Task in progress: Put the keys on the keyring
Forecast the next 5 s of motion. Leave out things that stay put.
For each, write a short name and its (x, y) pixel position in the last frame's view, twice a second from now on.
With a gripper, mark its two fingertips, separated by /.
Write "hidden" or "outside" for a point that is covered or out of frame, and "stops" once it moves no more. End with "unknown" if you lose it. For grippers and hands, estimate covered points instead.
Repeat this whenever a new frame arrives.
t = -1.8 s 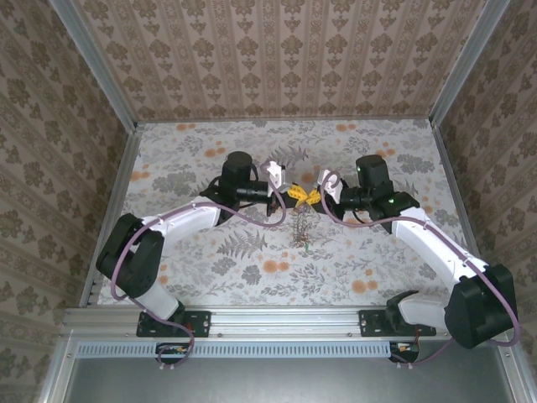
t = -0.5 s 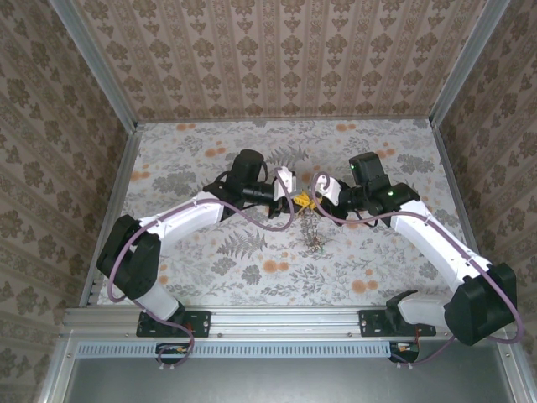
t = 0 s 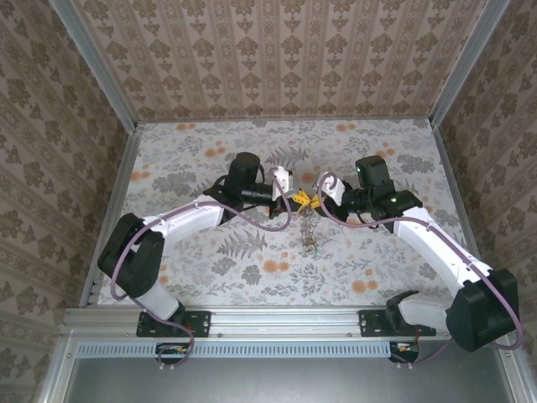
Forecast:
robot's right gripper: (312, 205)/(313, 201) (309, 199)/(310, 196) (311, 200)/(314, 193) (309, 198)/(311, 194) (312, 198)/(312, 198) (313, 203)/(313, 203) (312, 203)/(312, 203) (312, 201)/(313, 199) (309, 196)/(310, 193) (312, 195)/(315, 188) (314, 204)/(318, 196)

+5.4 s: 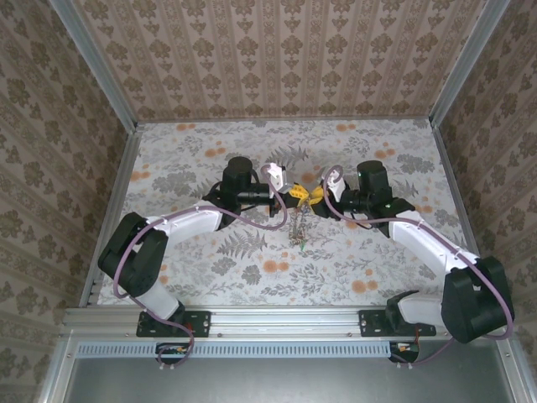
metal keyring disc with tagged keys: (300, 219) (301, 219) (300, 220) (306, 225) (307, 226) (305, 225) (294, 218) (280, 219) (296, 232) (307, 242) (311, 246)
robot's left gripper: (307, 196)/(307, 196) (307, 195)/(307, 195) (307, 196)/(307, 196) (308, 205)/(308, 205) (308, 205)/(308, 205) (306, 206)/(306, 206) (293, 201)/(293, 201) (274, 201)/(274, 201) (307, 214)/(307, 214) (331, 220)/(329, 226) (321, 217)/(323, 226)
robot's right gripper: (307, 203)/(311, 195) (309, 205)/(313, 196) (306, 202)/(308, 199) (312, 208)/(312, 207) (315, 208)/(316, 206) (315, 208)/(319, 201) (319, 198)/(327, 190) (322, 197)/(333, 190) (333, 200)/(346, 198) (348, 207)/(360, 210) (339, 224)/(350, 227)

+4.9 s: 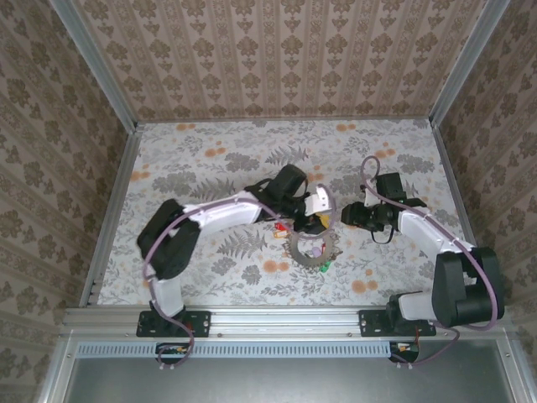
metal keyring disc with tagged keys: (311, 247) (310, 245) (304, 246) (297, 248) (291, 248) (294, 236) (300, 198) (299, 180) (295, 173) (284, 163) (279, 157)
robot's left gripper: (327, 220)/(328, 228) (289, 219)/(296, 226) (258, 219)/(268, 220) (261, 244)/(271, 242) (269, 246)/(276, 244) (266, 244)/(275, 242) (235, 212)/(256, 204) (271, 184)/(281, 179) (287, 171)/(287, 171) (267, 157)/(268, 157) (264, 154)/(265, 155)
robot's right gripper: (342, 218)/(354, 221) (325, 245)/(336, 248) (300, 261)/(311, 264) (310, 233)/(321, 233) (306, 243)/(314, 243) (305, 236)/(308, 236) (313, 196)/(315, 197) (313, 182)/(314, 183) (313, 179)/(314, 180) (333, 181)/(345, 179) (319, 196)/(326, 189)

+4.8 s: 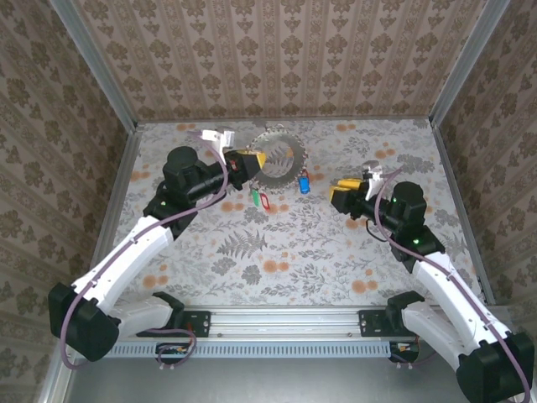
metal keyring disc with tagged keys: (276, 158) (283, 154) (286, 147) stops
robot's left gripper: (262, 154)/(263, 155) (268, 148)/(269, 149) (272, 144)/(273, 144) stops
robot's right gripper: (329, 188)/(338, 183) (308, 205)/(313, 197) (302, 193)/(307, 187) (301, 188)/(304, 184) (303, 182)/(306, 179) (305, 181)/(308, 178) (306, 180)/(310, 176) (305, 178)/(308, 175) (301, 180)/(307, 174) (302, 178)/(305, 175) (303, 174)/(306, 172)

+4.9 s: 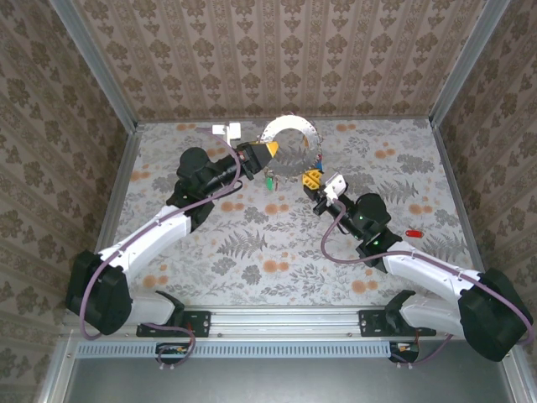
metal keyring disc with tagged keys: (290, 146) (285, 151) (286, 163) (294, 182) (303, 202) (305, 217) (300, 226) (295, 234) (288, 233) (293, 235) (292, 236)
robot's left gripper: (275, 144)/(276, 144) (274, 144)/(275, 144) (266, 160)/(267, 160) (270, 174)/(271, 171) (266, 198)/(270, 191) (258, 200)/(266, 195) (263, 189)/(271, 199) (278, 200)/(280, 208) (284, 212)/(284, 222) (289, 215)/(290, 224) (290, 216)/(290, 220)
robot's right gripper: (303, 175)/(306, 172) (304, 173)/(305, 173) (303, 182)/(304, 181) (304, 181)/(304, 181) (309, 185)/(309, 185) (308, 204)/(308, 203) (301, 216)/(301, 216) (295, 215)/(296, 214) (292, 217)/(292, 216) stops

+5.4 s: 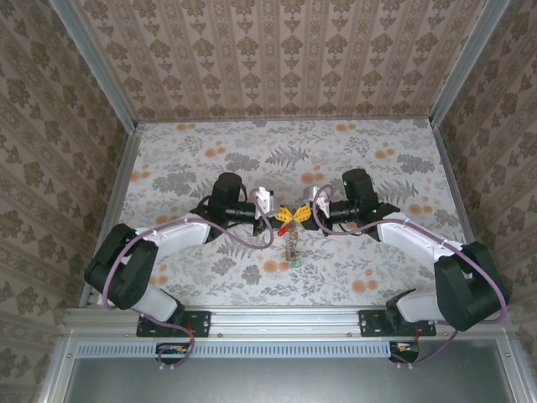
key with red tag: hidden hidden hidden hidden hidden hidden hidden (415, 233) (415, 233) (394, 229) (367, 224)
robot's right gripper: (293, 220)/(293, 218) (296, 222)/(296, 219) (296, 220)/(296, 220) (296, 221)/(296, 220) (296, 220)/(296, 220) (296, 220)/(296, 220) (306, 211)/(310, 202) (400, 199)/(409, 206) (418, 228)/(425, 235) (404, 221)/(410, 225) (350, 221)/(357, 222)

